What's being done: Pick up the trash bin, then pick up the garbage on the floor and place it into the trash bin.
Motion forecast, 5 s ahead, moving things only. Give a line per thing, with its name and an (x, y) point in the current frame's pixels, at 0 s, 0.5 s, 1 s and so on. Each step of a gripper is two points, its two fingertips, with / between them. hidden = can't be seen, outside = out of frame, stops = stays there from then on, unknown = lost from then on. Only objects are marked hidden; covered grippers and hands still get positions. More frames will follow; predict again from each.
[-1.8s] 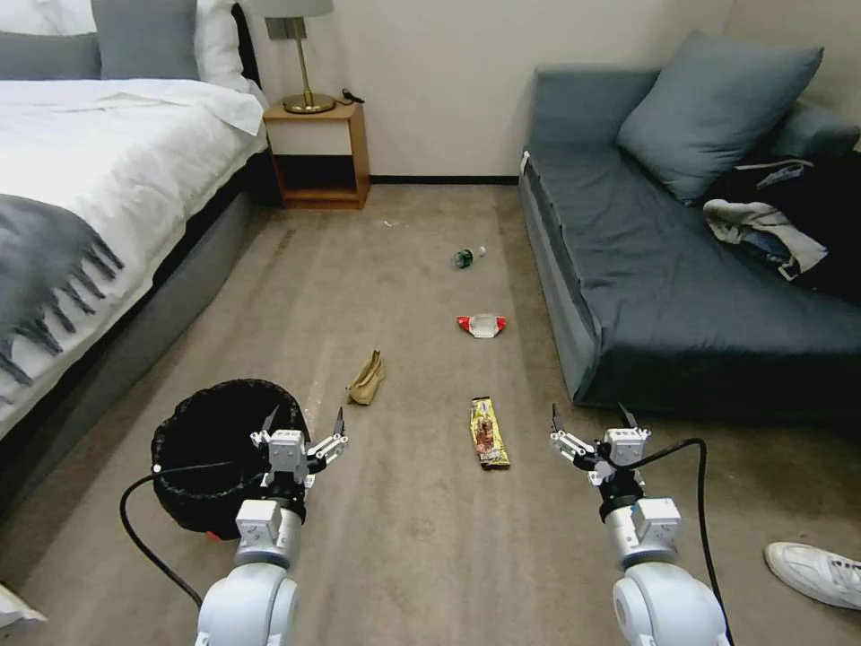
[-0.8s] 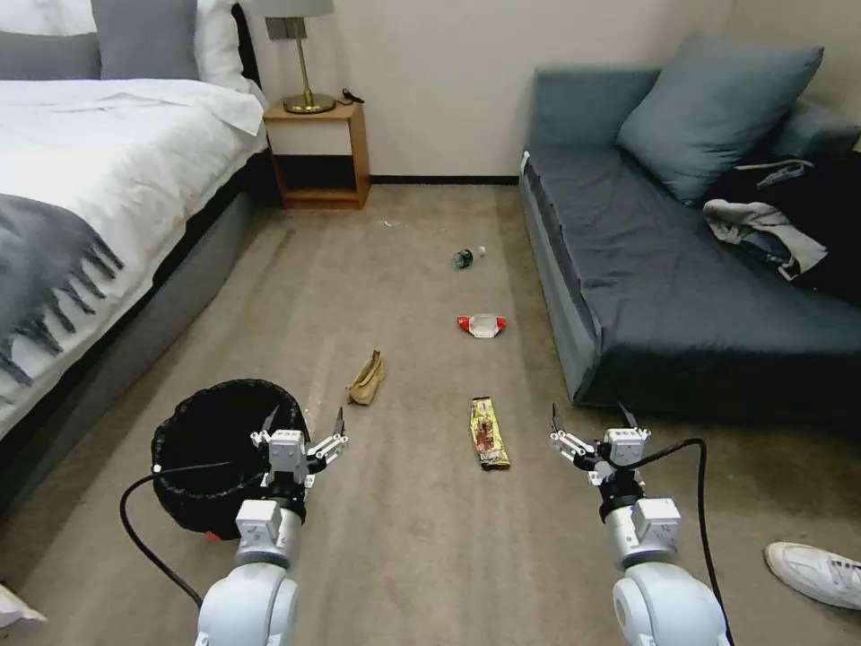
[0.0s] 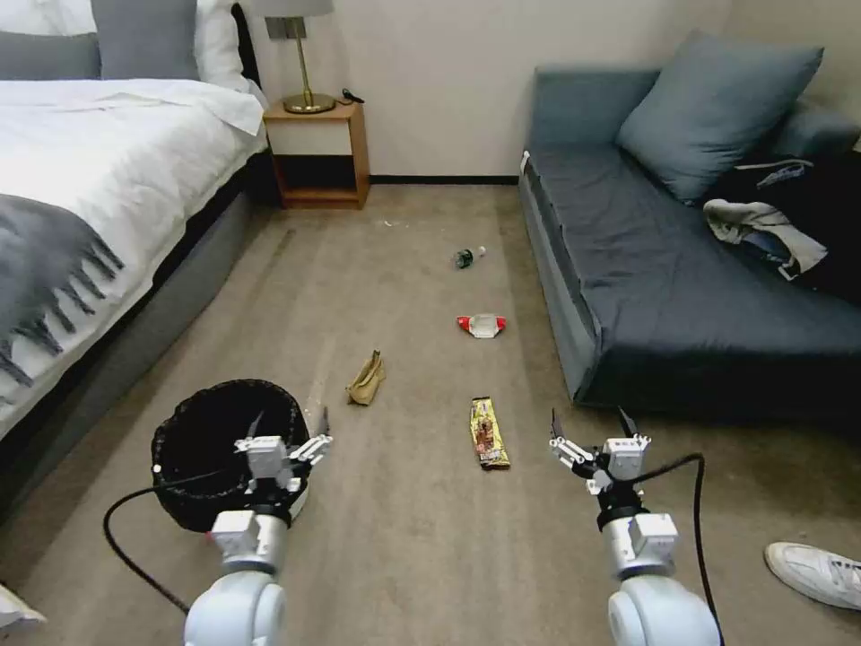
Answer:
trash bin with black liner: (231, 459) (231, 459) (231, 459) (231, 459) (230, 461) (231, 464) (233, 463) (205, 443) (205, 439) (211, 439) (215, 439)
yellow snack wrapper: (488, 433) (488, 433) (488, 433) (488, 433) (488, 433) (488, 433) (488, 433) (488, 433) (488, 437) (487, 441) (489, 453)
robot's left gripper: (269, 412)/(329, 410) (243, 427)/(304, 424) (179, 457)/(240, 428) (141, 493)/(205, 460) (142, 503)/(204, 471) (156, 492)/(186, 476) (163, 483)/(169, 480) (130, 433)/(135, 432) (127, 425)/(132, 424) (149, 421)/(154, 421) (142, 422)/(147, 422)
robot's right gripper: (619, 409)/(555, 411) (609, 426)/(542, 432) (597, 422)/(533, 435) (569, 426)/(508, 442) (573, 430)/(511, 445) (574, 428)/(512, 444) (573, 429)/(510, 443) (569, 423)/(506, 438) (567, 413)/(504, 428) (565, 418)/(505, 434) (561, 420)/(500, 437)

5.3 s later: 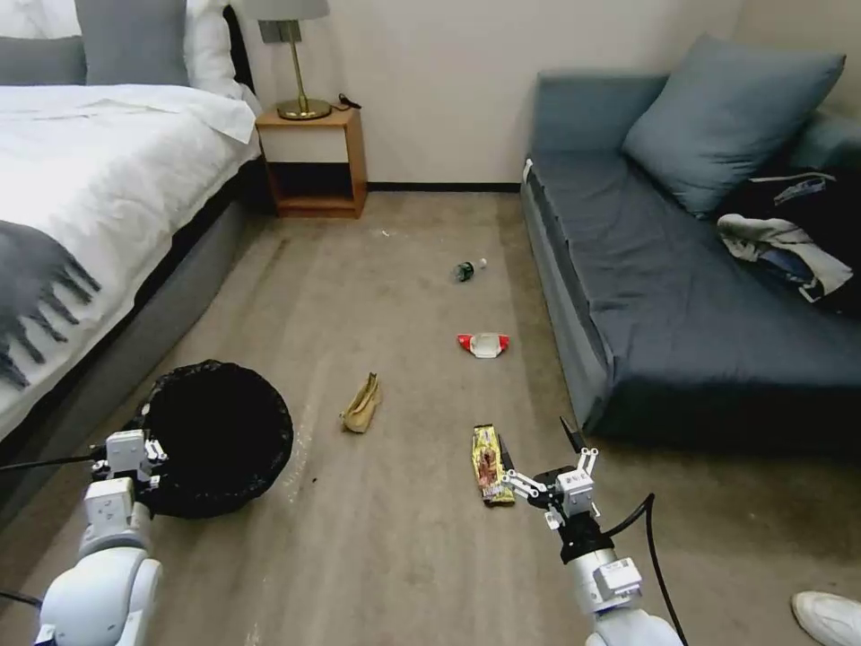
trash bin with black liner: (214, 439) (215, 440) (211, 441) (207, 439) (211, 436) (210, 439) (211, 440) (214, 440) (211, 440) (211, 440) (246, 437)
yellow snack wrapper: (491, 466) (495, 518) (498, 530) (498, 530) (498, 530) (498, 530) (498, 532) (495, 533) (495, 533) (499, 533) (432, 455)
brown paper bag: (361, 405) (352, 447) (350, 455) stops
red and white package: (483, 345) (484, 374) stops
robot's left gripper: (141, 423)/(146, 422) (142, 426)/(147, 425) (137, 427)/(143, 426) (130, 426)/(135, 425) (135, 424)/(141, 423) (135, 425)/(140, 425) (137, 427)/(142, 426) (140, 427)/(145, 426) (137, 427)/(143, 426) (138, 427)/(143, 427) (168, 424)/(173, 423)
robot's right gripper: (562, 421)/(500, 438) (560, 420)/(499, 437) (547, 434)/(492, 458) (524, 510)/(481, 531) (521, 512)/(484, 527) (512, 524)/(498, 531) (507, 530)/(507, 530) (507, 522)/(497, 528) (515, 524)/(491, 537) (502, 528)/(500, 529) (449, 460)/(449, 460)

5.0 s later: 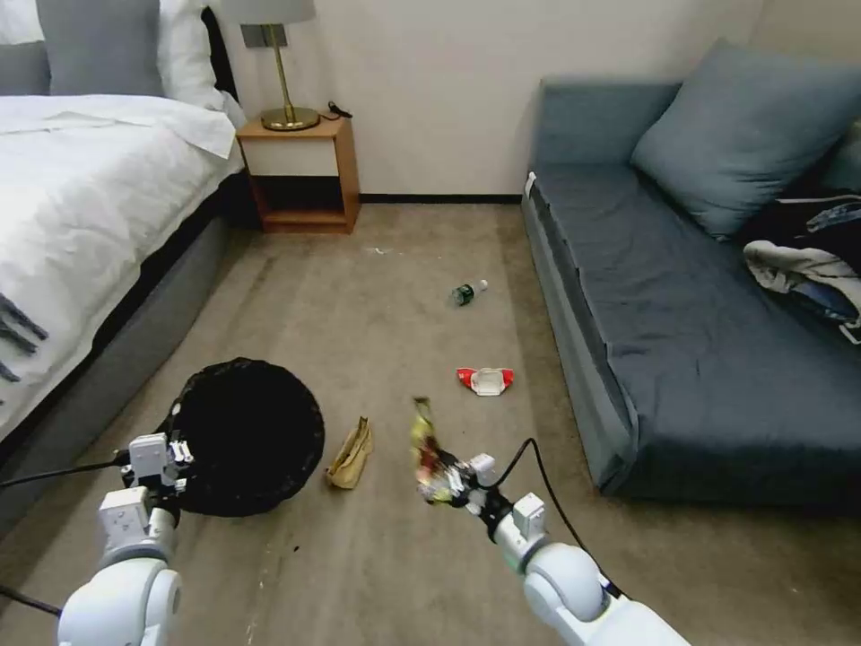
trash bin with black liner: (246, 437) (277, 437) (301, 441) (292, 433) (246, 435) (221, 443) (224, 441) (228, 438) (224, 435) stops
yellow snack wrapper: (432, 455) (324, 425) (312, 421) (280, 460) (226, 470) (200, 476) (203, 476) (205, 473) (201, 471) stops
brown paper bag: (350, 455) (350, 455) hidden hidden (350, 455) (350, 455) (350, 456) (349, 462) (348, 475) (346, 492) (342, 513)
red and white package: (486, 381) (486, 381) (486, 381) (486, 381) (486, 381) (486, 381) (486, 381) (487, 385) (488, 395) (489, 406) (492, 420)
robot's left gripper: (168, 424)/(173, 423) (208, 422)/(213, 421) (234, 424)/(238, 424) (221, 418)/(225, 418) (174, 421)/(179, 420) (153, 426)/(158, 425) (156, 424)/(161, 424) (157, 421)/(162, 421) (154, 419)/(159, 419) stops
robot's right gripper: (449, 460)/(449, 460) (336, 424)/(336, 424) (326, 420)/(324, 422) (352, 405)/(326, 427) (499, 407)/(447, 429) (546, 425)/(488, 434) (555, 417)/(497, 429) (561, 415)/(505, 429) (554, 414)/(499, 428) stops

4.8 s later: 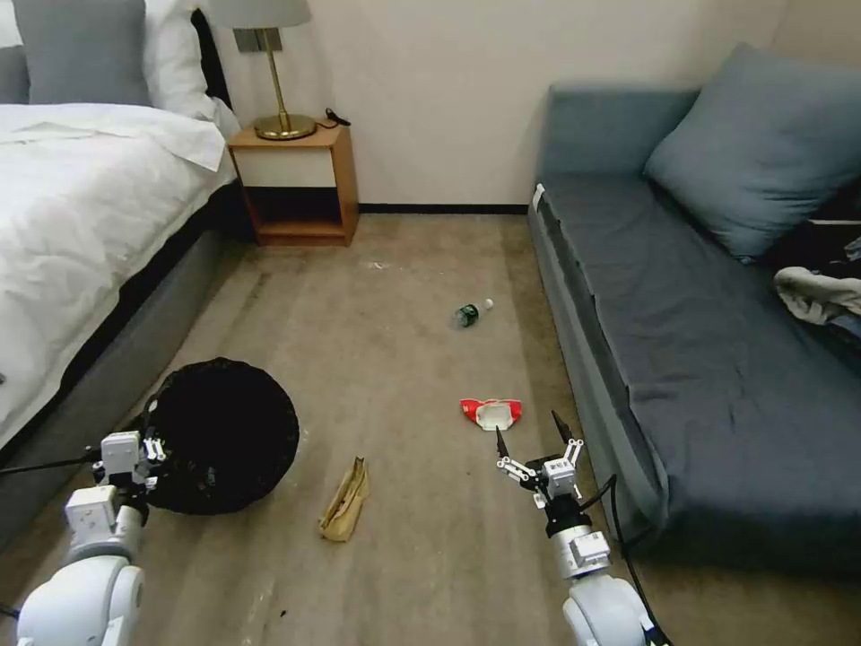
brown paper bag: (344, 502) (339, 529) (335, 558) (333, 569) (332, 571) (332, 571) (332, 571) (332, 571) (332, 571) (336, 572) (352, 557)
red and white package: (491, 413) (492, 431) (496, 450) (496, 458) stops
robot's right gripper: (553, 415)/(498, 429) (551, 417)/(496, 431) (545, 417)/(490, 432) (523, 425)/(475, 446) (456, 458)/(413, 490) (413, 488)/(370, 516) (378, 496)/(334, 526) (361, 511)/(316, 541) (356, 521)/(321, 546) (357, 533)/(342, 545) (346, 529)/(346, 529)

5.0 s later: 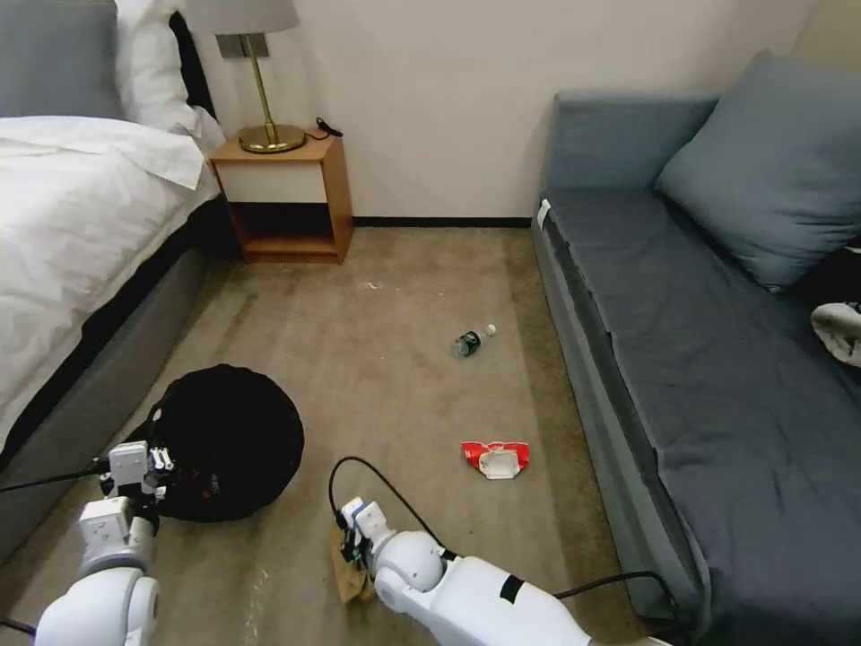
trash bin with black liner: (223, 443) (226, 444) (238, 441) (244, 439) (245, 438) stops
brown paper bag: (352, 557) (359, 449) (291, 430) (260, 429) (253, 440) (246, 451) stops
red and white package: (496, 459) (496, 459) (496, 459) (496, 459) (496, 459) (496, 459) (496, 459) (496, 459) (496, 459) (498, 468) (501, 489)
robot's left gripper: (153, 429)/(157, 428) (159, 429)/(164, 428) (173, 426)/(177, 426) (179, 423)/(183, 423) (180, 422)/(184, 421) (177, 420)/(181, 420) (176, 422)/(181, 421) (177, 417)/(182, 416) stops
robot's right gripper: (346, 529)/(346, 529) (357, 417)/(357, 417) (276, 396)/(276, 396) (260, 393)/(260, 394) (270, 386)/(249, 400) (318, 357)/(274, 389) (449, 350)/(400, 380) (594, 356)/(533, 369) (620, 389)/(557, 399) (615, 388)/(554, 397) (611, 386)/(550, 395)

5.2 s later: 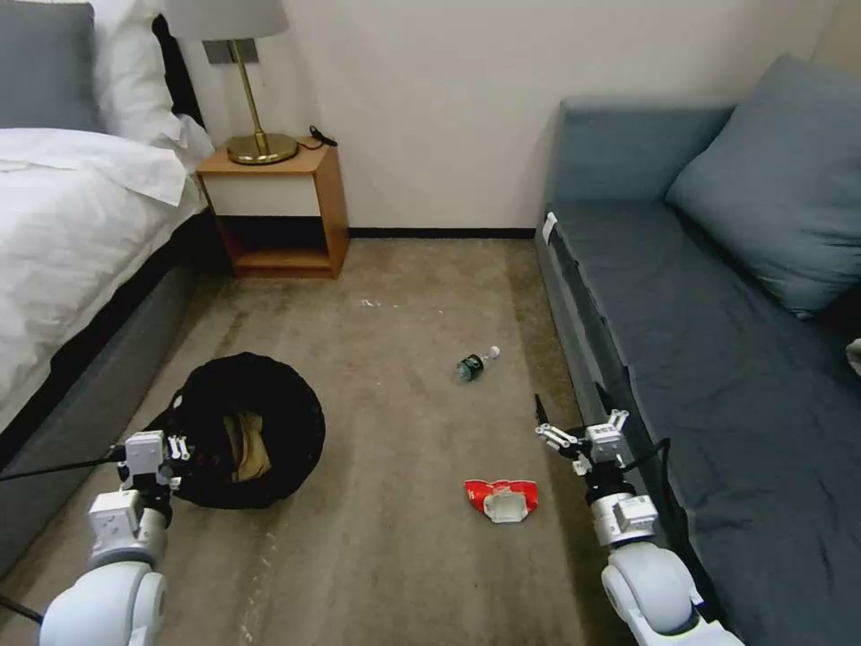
red and white package: (502, 499) (502, 499) (502, 499) (502, 499) (493, 484) (436, 440) (322, 396) (269, 412) (266, 420) (250, 461) (248, 460)
robot's right gripper: (601, 385)/(542, 396) (522, 435)/(485, 471) (516, 473)/(493, 516) (510, 484)/(498, 507) (505, 495)/(505, 496) (453, 424)/(453, 424) (332, 387)/(332, 387) (280, 413)/(280, 413) (280, 417)/(279, 418) (317, 393)/(295, 422) (447, 359)/(406, 398)

